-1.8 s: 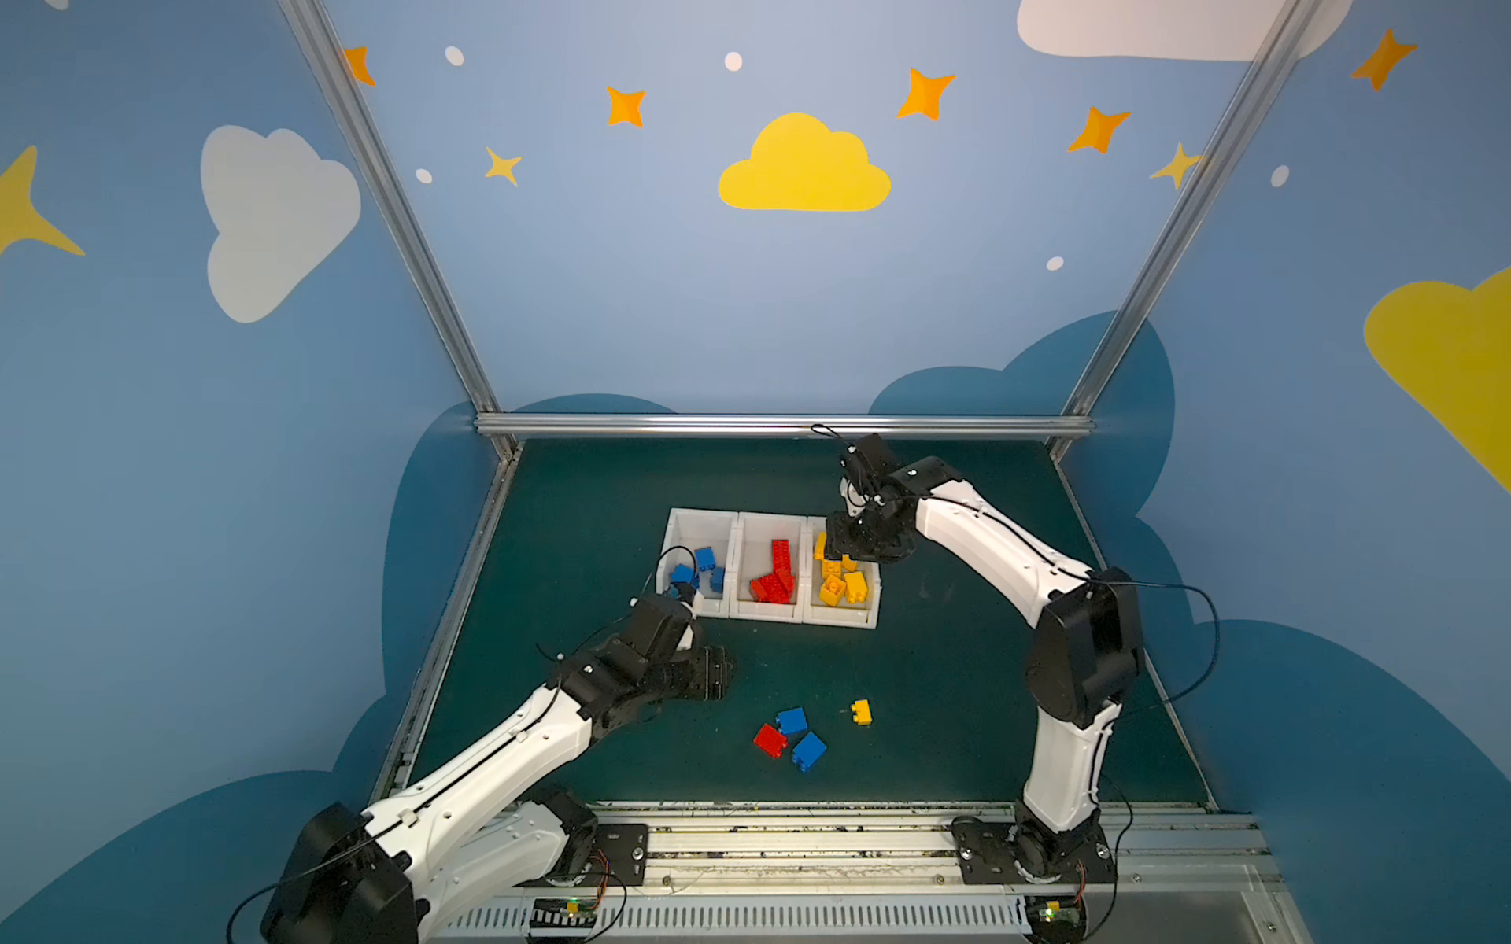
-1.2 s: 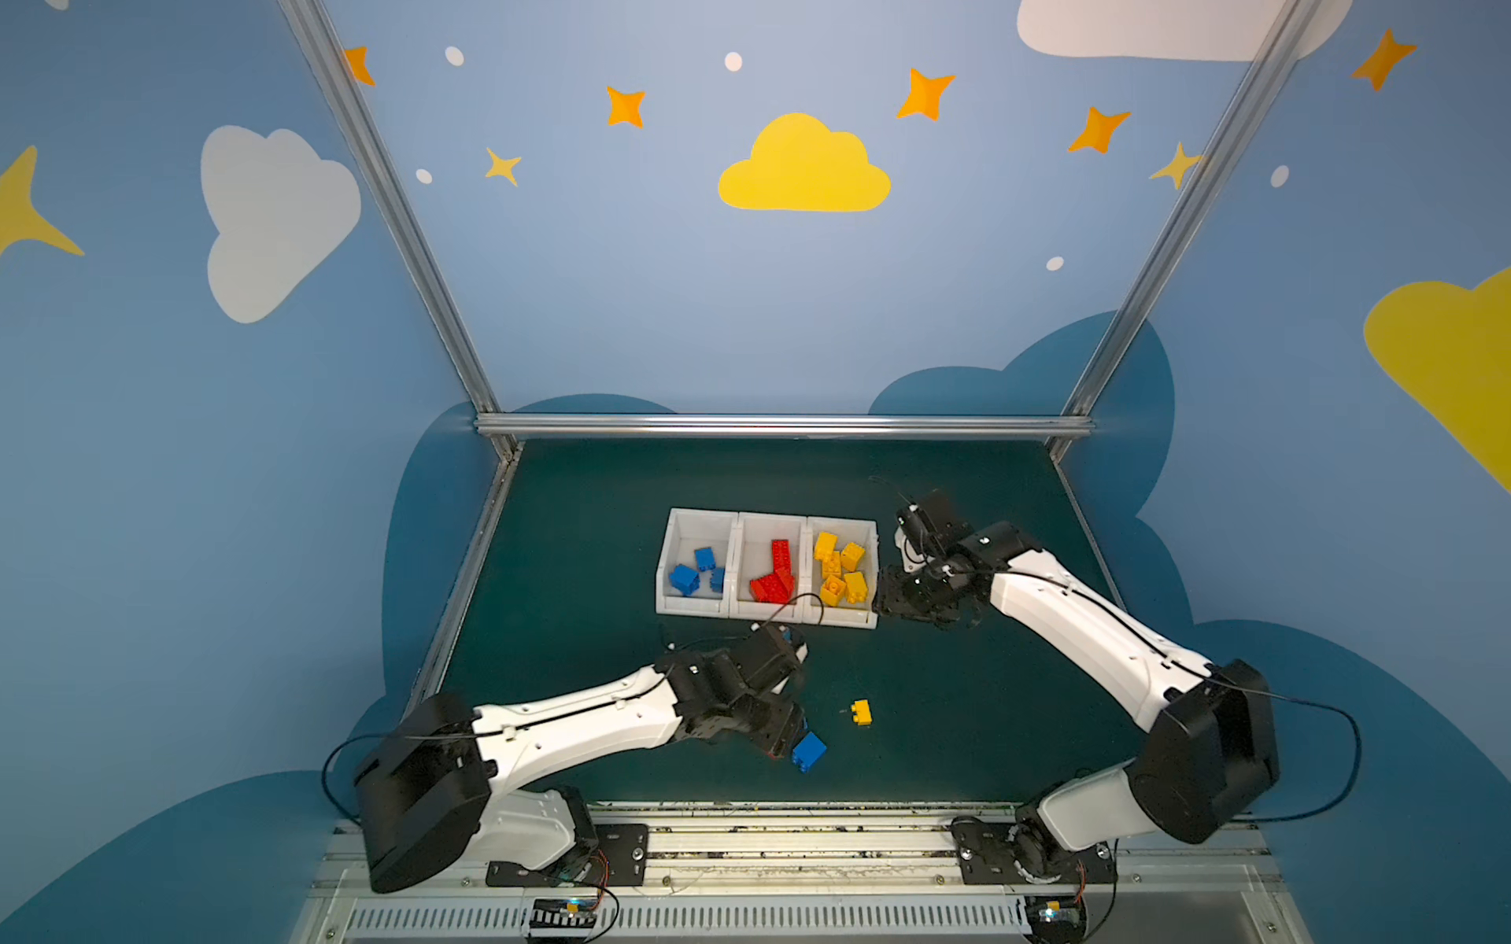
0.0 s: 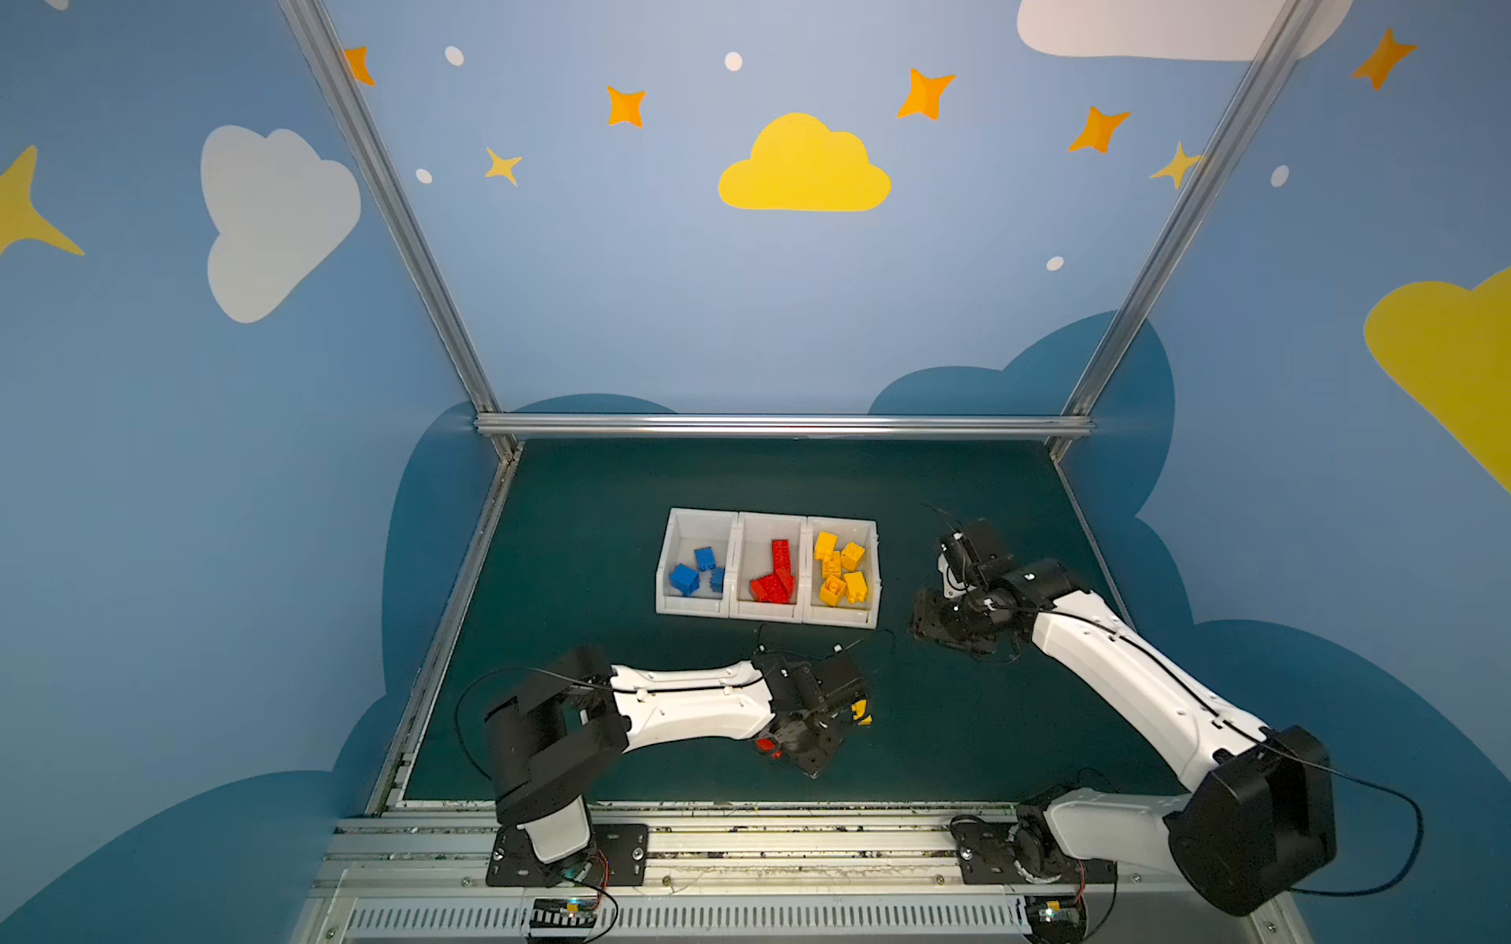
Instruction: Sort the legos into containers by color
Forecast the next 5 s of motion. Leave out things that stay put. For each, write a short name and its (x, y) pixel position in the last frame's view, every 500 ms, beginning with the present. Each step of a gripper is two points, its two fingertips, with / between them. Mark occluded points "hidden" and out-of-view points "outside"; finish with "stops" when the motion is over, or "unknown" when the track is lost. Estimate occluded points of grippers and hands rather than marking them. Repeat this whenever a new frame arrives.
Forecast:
left gripper: (810, 772)/(831, 748) (751, 620)/(759, 590) (720, 547)/(722, 519) (718, 545)/(722, 513) (710, 556)/(713, 518) (692, 579)/(694, 540) (674, 613)/(676, 575) (666, 634)/(667, 596) (662, 640)/(662, 602) (663, 644)/(661, 606) (668, 657)/(661, 619)
right gripper: (914, 632)/(921, 597) (915, 632)/(922, 597) (920, 638)/(927, 602) (923, 641)/(930, 606) (884, 672)/(885, 636) (827, 715)/(818, 683) (774, 741)/(756, 710) (754, 747)/(733, 717) (753, 750)/(733, 725) (756, 726)/(738, 702) (762, 617)/(748, 590)

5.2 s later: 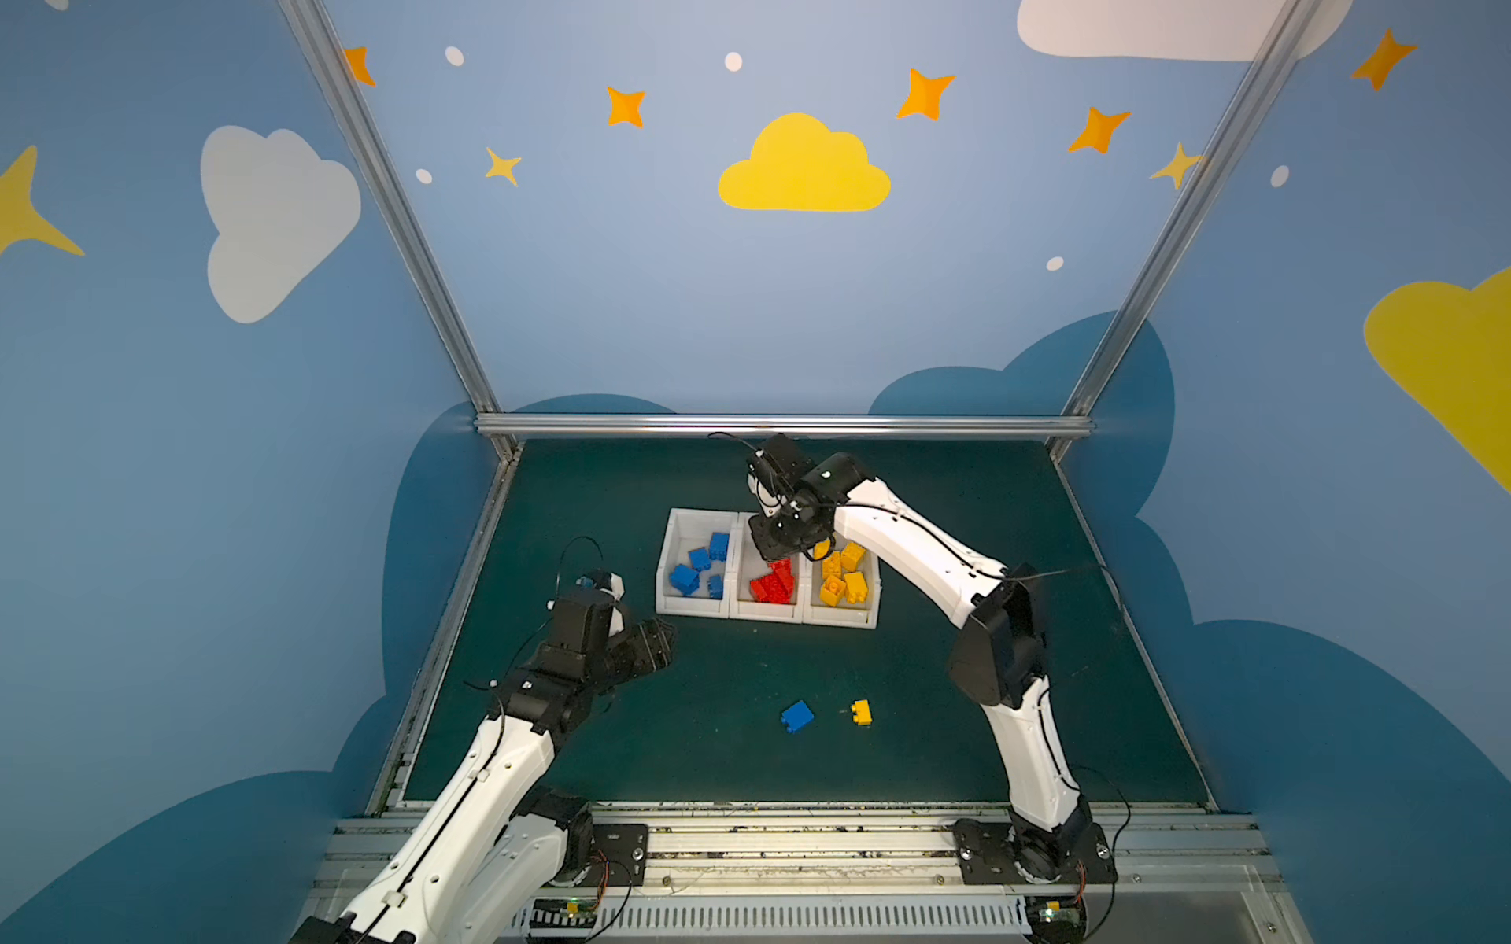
left gripper: (670, 663)/(661, 625) (685, 679)/(679, 640) (704, 698)/(707, 658) (744, 722)/(758, 685) (776, 749)/(797, 714) (787, 741)/(806, 711) (793, 736)/(812, 708) (778, 686)/(791, 659) (731, 582)/(737, 550) (713, 558)/(716, 524) (711, 580)/(712, 542)
right gripper: (765, 557)/(753, 526) (765, 556)/(755, 521) (789, 569)/(784, 530) (867, 627)/(867, 585) (899, 672)/(902, 632) (911, 681)/(912, 641) (923, 689)/(925, 649) (931, 699)/(933, 658) (932, 695)/(934, 654) (923, 693)/(925, 651) (905, 702)/(906, 663)

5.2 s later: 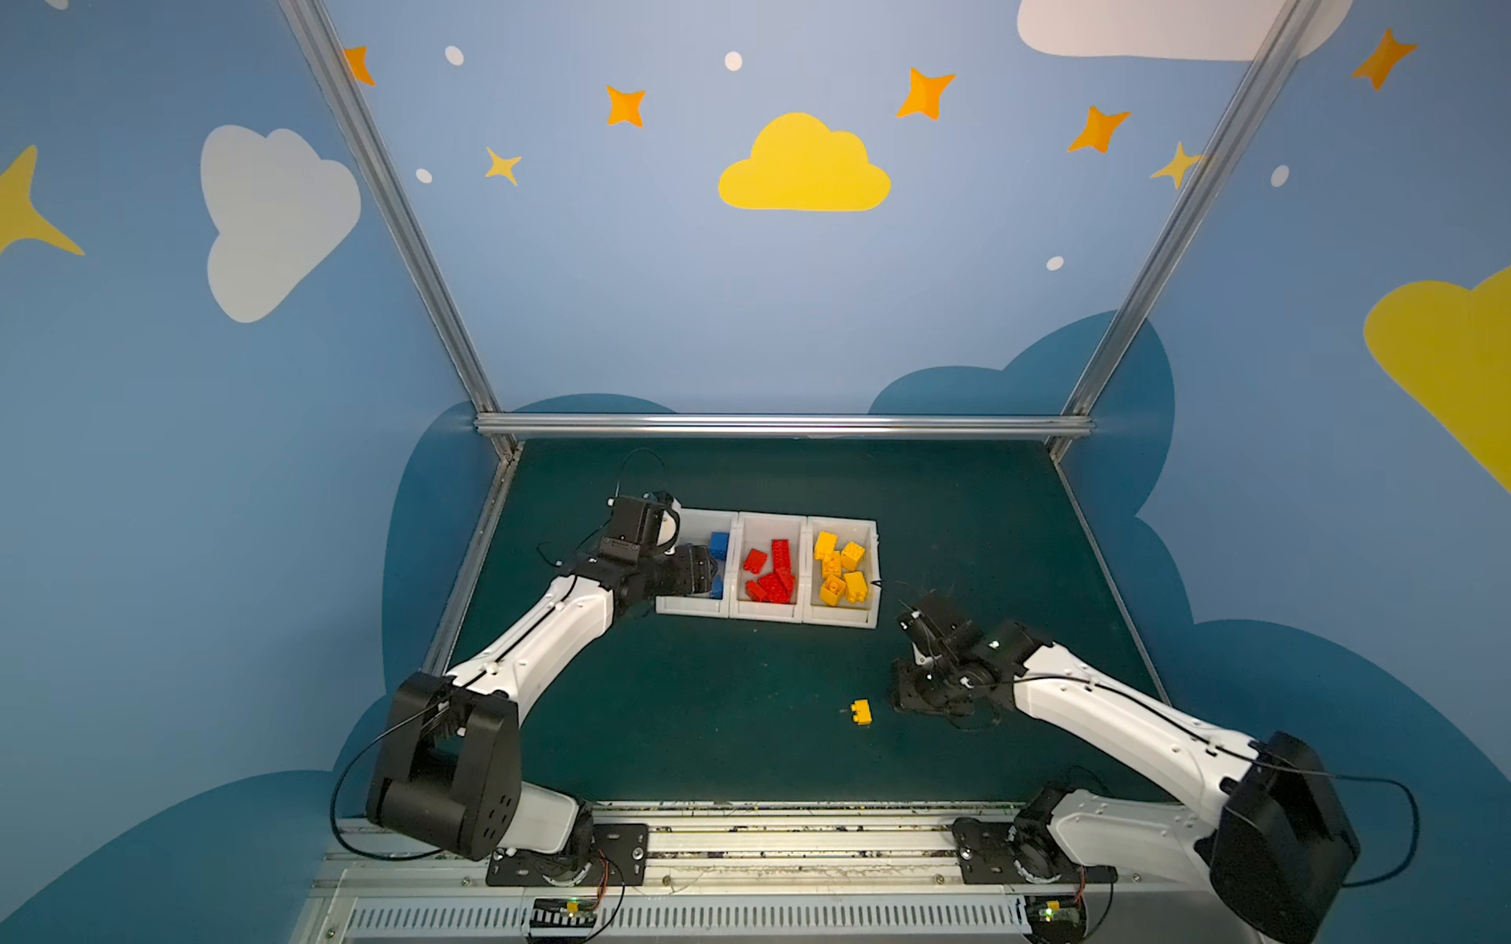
yellow lego brick: (862, 710) (862, 710) hidden hidden hidden (833, 581) stops
left gripper: (711, 590)/(711, 550) (698, 629)/(696, 589) (693, 648)/(689, 608) (690, 654)/(686, 614) (686, 658)/(682, 618) (680, 654)/(677, 614) (660, 628)/(660, 589) (638, 628)/(638, 594) stops
right gripper: (897, 706)/(897, 668) (863, 713)/(855, 678) (844, 677)/(836, 646) (833, 617)/(825, 588) (824, 560)/(820, 529) (834, 563)/(833, 524) (907, 579)/(908, 539) (948, 617)/(950, 584) (966, 610)/(970, 577) stops

